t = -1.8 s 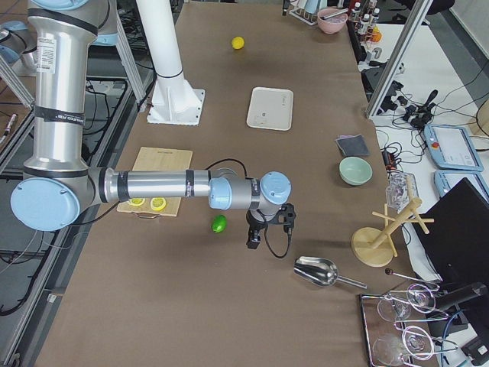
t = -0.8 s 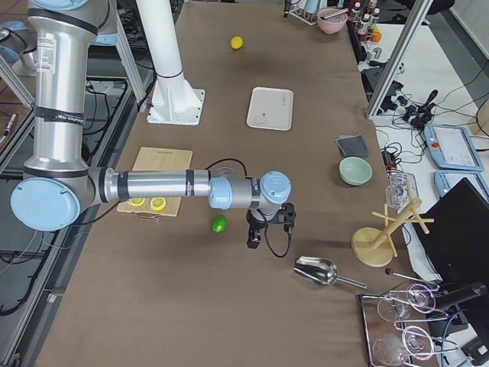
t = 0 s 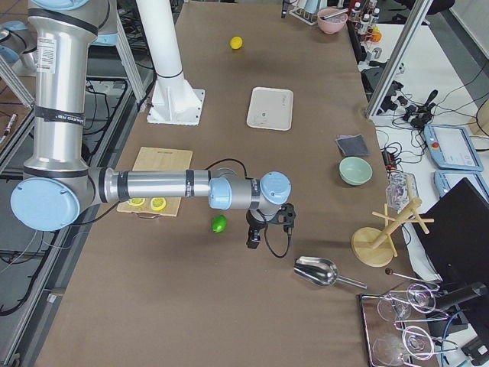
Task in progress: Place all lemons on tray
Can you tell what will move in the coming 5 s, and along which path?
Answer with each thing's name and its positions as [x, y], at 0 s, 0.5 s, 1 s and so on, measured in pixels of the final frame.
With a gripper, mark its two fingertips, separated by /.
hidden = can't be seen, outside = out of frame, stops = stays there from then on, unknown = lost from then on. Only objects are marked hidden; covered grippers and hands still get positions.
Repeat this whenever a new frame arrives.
robot's left gripper: [283, 14]/[282, 18] [276, 16]/[276, 20] [262, 18]/[266, 23] [250, 24]/[255, 29] [245, 31]/[248, 38] [237, 32]/[234, 38] [239, 31]/[233, 37] [244, 34]/[235, 37] [252, 33]/[240, 34] [254, 35]/[241, 35] [252, 38]/[239, 37]
robot's right gripper: [251, 219]/[249, 243] [253, 212]/[253, 235] [256, 202]/[256, 225] stops

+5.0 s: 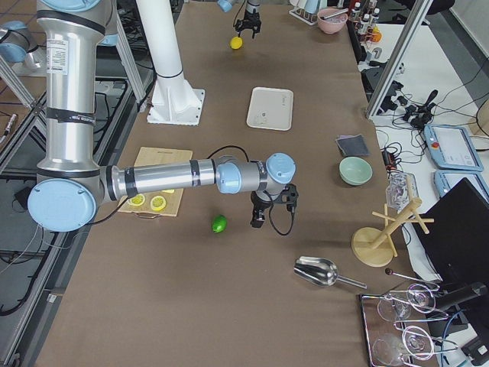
yellow lemon: [236, 43] [236, 43] [236, 43] [237, 42] [237, 42] [239, 45] [241, 48] [252, 58] [262, 68] [263, 76] [263, 83]
robot's left gripper: [252, 38]/[239, 37] [248, 41]/[235, 39] [245, 42]/[232, 39] [244, 42]/[231, 39] [241, 44]/[231, 41] [236, 46]/[227, 42] [244, 50]/[236, 47] [254, 59]/[247, 58] [263, 68]/[259, 69] [269, 76]/[267, 78] [268, 86]/[267, 88]

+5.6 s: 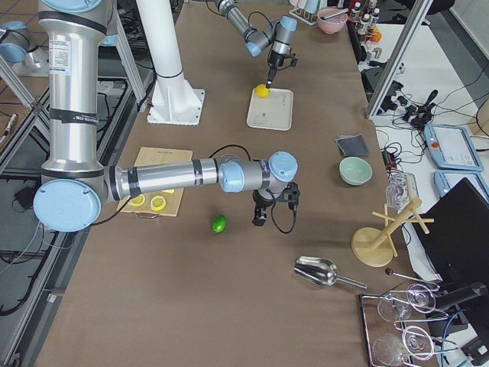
robot's left gripper: [268, 85]/[267, 89] [279, 77]/[279, 80] [298, 56]/[300, 59] [308, 33]/[308, 37] [308, 7]/[306, 13] [298, 3]/[295, 10] [297, 4]/[294, 11] stops
robot's right gripper: [255, 199]/[255, 222] [256, 198]/[255, 220] [257, 198]/[256, 220] [256, 198]/[255, 220] [257, 196]/[256, 218] [270, 179]/[269, 199] [262, 177]/[262, 196] [237, 195]/[241, 214] [219, 208]/[230, 226] [215, 213]/[233, 224] [213, 207]/[233, 215]

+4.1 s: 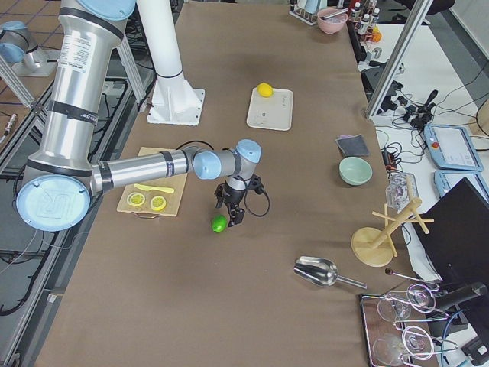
green lime: [219, 223] [219, 223] [219, 223] [219, 223] [219, 223] [219, 223] [218, 223] [218, 222] [218, 221] [224, 204] [234, 175]
robot's right gripper: [218, 209]/[230, 226] [214, 212]/[233, 223] [213, 207]/[233, 215] [212, 213]/[232, 219] [212, 213]/[232, 219] [211, 217]/[232, 221] [211, 220]/[231, 224] [209, 222]/[229, 226] [211, 224]/[224, 227] [218, 211]/[230, 215] [233, 181]/[244, 187]

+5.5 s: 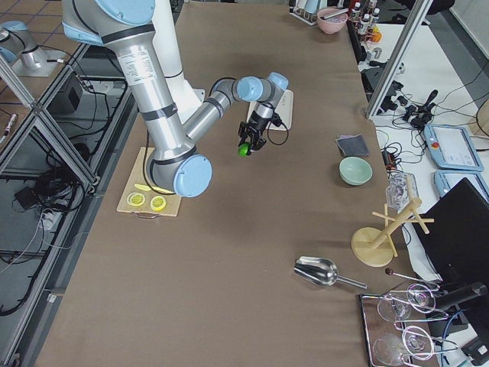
green lime: [244, 149] [252, 128] [259, 107] [262, 111] stops
robot's left gripper: [293, 6]/[291, 12] [293, 6]/[291, 12] [293, 7]/[291, 13] [293, 7]/[291, 13] [293, 6]/[291, 12] [293, 6]/[291, 12] [292, 2]/[289, 8] outside outside outside outside
robot's right gripper: [240, 147]/[247, 154] [251, 114]/[254, 121] [258, 104]/[259, 113] [266, 100]/[267, 113] [274, 116]/[276, 131] [282, 161]/[287, 179] [278, 212]/[285, 236] [253, 252]/[257, 280] [245, 253]/[245, 282] stops

